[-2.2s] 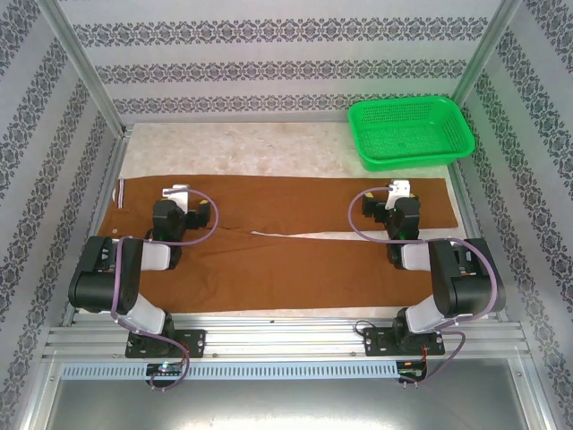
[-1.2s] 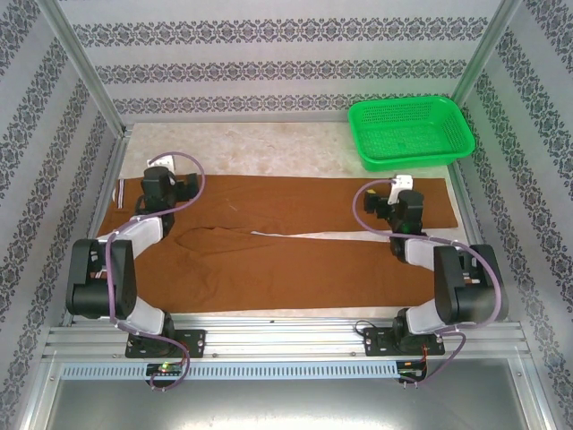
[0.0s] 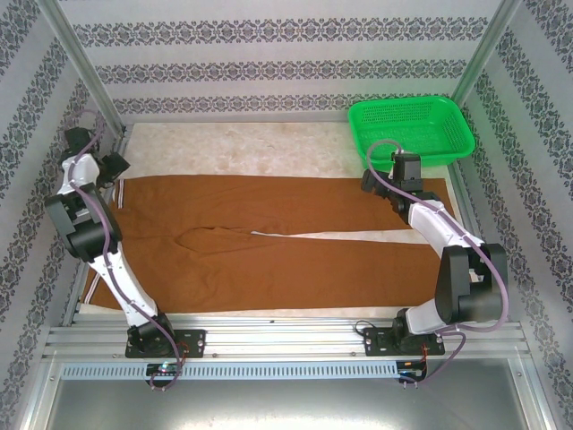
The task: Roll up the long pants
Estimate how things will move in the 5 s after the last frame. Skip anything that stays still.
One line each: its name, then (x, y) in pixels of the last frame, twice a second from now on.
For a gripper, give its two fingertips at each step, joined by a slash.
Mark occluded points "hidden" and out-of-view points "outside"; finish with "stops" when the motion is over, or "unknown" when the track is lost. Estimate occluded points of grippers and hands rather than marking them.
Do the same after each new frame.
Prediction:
robot's left gripper: (103, 187)/(123, 169) (113, 191)/(132, 173) (119, 191)/(128, 184) (121, 192)/(126, 188) (126, 190)/(132, 186) (126, 190)/(132, 186) (126, 187)/(132, 184) (129, 184)/(135, 180) (129, 184)/(135, 181) (134, 185)/(134, 185) (121, 167)/(122, 167)
robot's right gripper: (370, 178)/(400, 185) (371, 179)/(401, 186) (374, 177)/(404, 185) (410, 180)/(438, 195) (418, 202)/(434, 216) (416, 224)/(417, 225) (438, 205)/(457, 220) (439, 199)/(456, 214) (439, 209)/(455, 223) (440, 212)/(441, 213) (457, 178)/(457, 178)

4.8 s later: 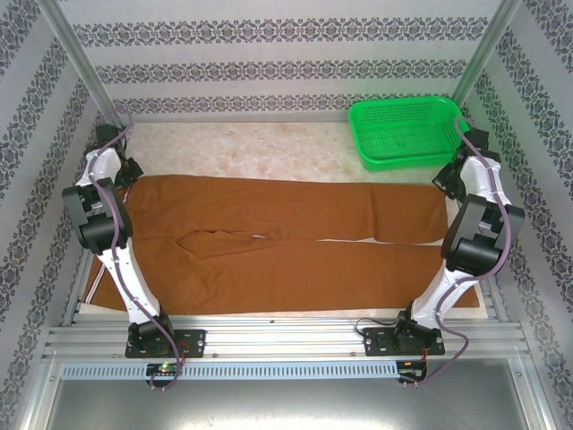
brown long pants: (278, 247) (269, 217) (271, 228) (268, 246) (251, 255) (247, 256) (248, 256) (251, 252) (259, 240) (267, 228) (267, 223)
robot's left gripper: (128, 183)/(129, 183) (112, 142)/(113, 142) (103, 159)/(104, 158) (95, 189)/(95, 188) (76, 258)/(78, 239) (58, 217)/(61, 192) (190, 181)/(190, 181) (228, 221)/(228, 221) (236, 245)/(236, 245) (257, 224)/(257, 224) (211, 203)/(241, 202)
robot's right gripper: (448, 194)/(449, 194) (463, 151)/(464, 152) (479, 180)/(479, 181) (485, 216)/(485, 216) (498, 251)/(498, 286) (457, 204)/(475, 235) (349, 196)/(350, 196) (342, 248)/(342, 248) (349, 259)/(350, 259) (370, 221)/(371, 221) (377, 208)/(378, 208)

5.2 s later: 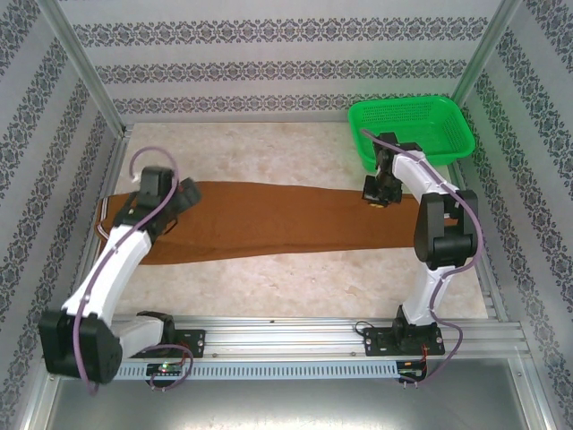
brown long pants: (267, 221) (267, 221) (267, 221) (267, 221) (262, 214) (261, 210) (262, 210) (262, 210) (261, 211) (257, 214) (254, 216)
robot's left gripper: (162, 206)/(191, 190) (118, 223)/(142, 195) (124, 237)/(144, 210) (137, 230)/(143, 221) (132, 178)/(132, 177) (138, 146)/(139, 146) (121, 240)/(128, 232) (105, 191)/(121, 175) (132, 218)/(145, 206) (128, 232)/(138, 218) (119, 237)/(126, 224)
robot's right gripper: (375, 205)/(376, 205) (369, 207)/(369, 207) (360, 207)/(360, 207) (326, 192)/(328, 192) (324, 190)/(326, 190) (322, 194)/(323, 195) (323, 203)/(324, 203) (324, 212)/(332, 213) (361, 224)/(362, 225) (421, 221)/(438, 230) (433, 220)/(448, 229)

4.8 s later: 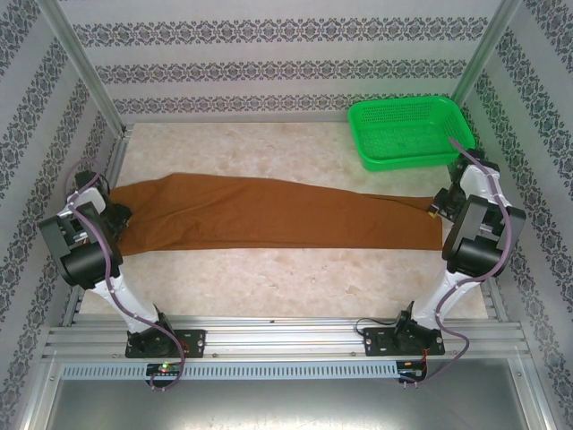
robot's left gripper: (118, 237)/(126, 224) (119, 236)/(126, 225) (120, 236)/(126, 225) (121, 233)/(128, 224) (123, 232)/(129, 223) (127, 231)/(132, 223) (111, 216)/(124, 200) (189, 215)/(211, 210) (195, 241)/(216, 239) (203, 231)/(220, 228) (215, 222)/(231, 219)
robot's right gripper: (436, 217)/(452, 227) (441, 216)/(442, 217) (461, 191)/(471, 200) (425, 216)/(436, 226) (436, 208)/(436, 208) (456, 210)/(457, 211) (453, 200)/(473, 216) (372, 187)/(398, 194) (334, 177)/(352, 181) (281, 199)/(282, 199) (268, 194)/(268, 194)

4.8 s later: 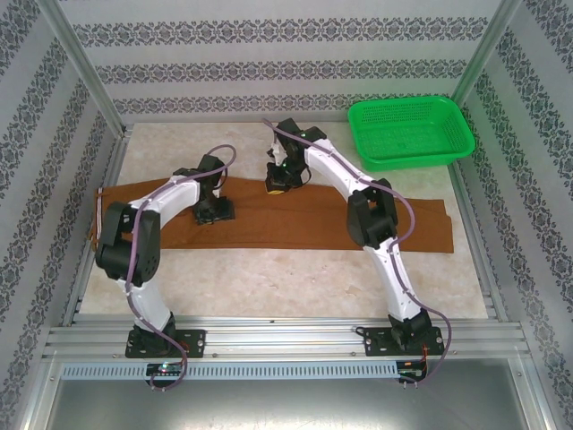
brown long pants: (260, 216) (261, 224) (262, 233) (263, 239) (263, 239) (264, 239) (265, 241) (266, 242) (268, 240) (266, 230) (262, 220)
robot's left gripper: (212, 221)/(229, 219) (217, 228)/(233, 226) (226, 251)/(242, 252) (194, 223)/(216, 219) (144, 247)/(160, 233) (140, 242)/(155, 230) (139, 214)/(151, 204) (130, 245)/(143, 232) (150, 236)/(150, 236) (148, 221)/(148, 221) (140, 219)/(143, 215)
robot's right gripper: (270, 193)/(271, 193) (268, 199)/(269, 199) (282, 189)/(283, 189) (289, 189)/(290, 189) (297, 210)/(297, 210) (298, 240)/(298, 240) (302, 245)/(302, 245) (301, 245)/(302, 245) (301, 246)/(301, 246) (300, 244)/(300, 244) (311, 216)/(318, 218)

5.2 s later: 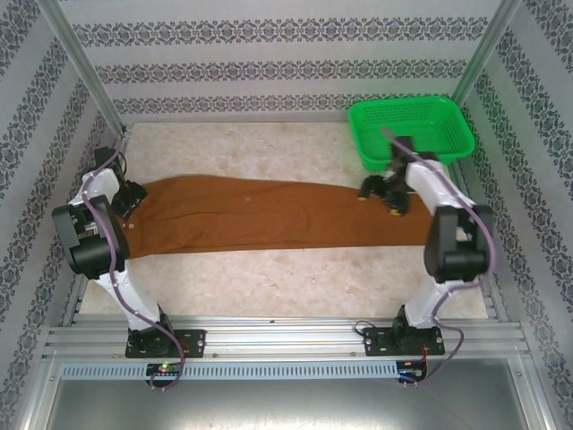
brown long pants: (260, 217) (260, 217) (260, 217) (260, 216) (244, 214) (219, 216) stops
robot's left gripper: (131, 214)/(141, 201) (148, 199)/(161, 189) (160, 199)/(172, 191) (162, 202)/(174, 195) (164, 208)/(175, 201) (166, 204)/(178, 196) (192, 199)/(206, 191) (224, 194)/(239, 189) (242, 190)/(242, 190) (218, 204)/(237, 202) (224, 206)/(240, 203)
robot's right gripper: (362, 200)/(387, 211) (428, 223)/(447, 245) (432, 223)/(449, 245) (447, 233)/(448, 234) (390, 185)/(392, 186) (239, 194)/(245, 193) (271, 193)/(301, 194) (279, 201)/(308, 205) (284, 209)/(312, 212) stops

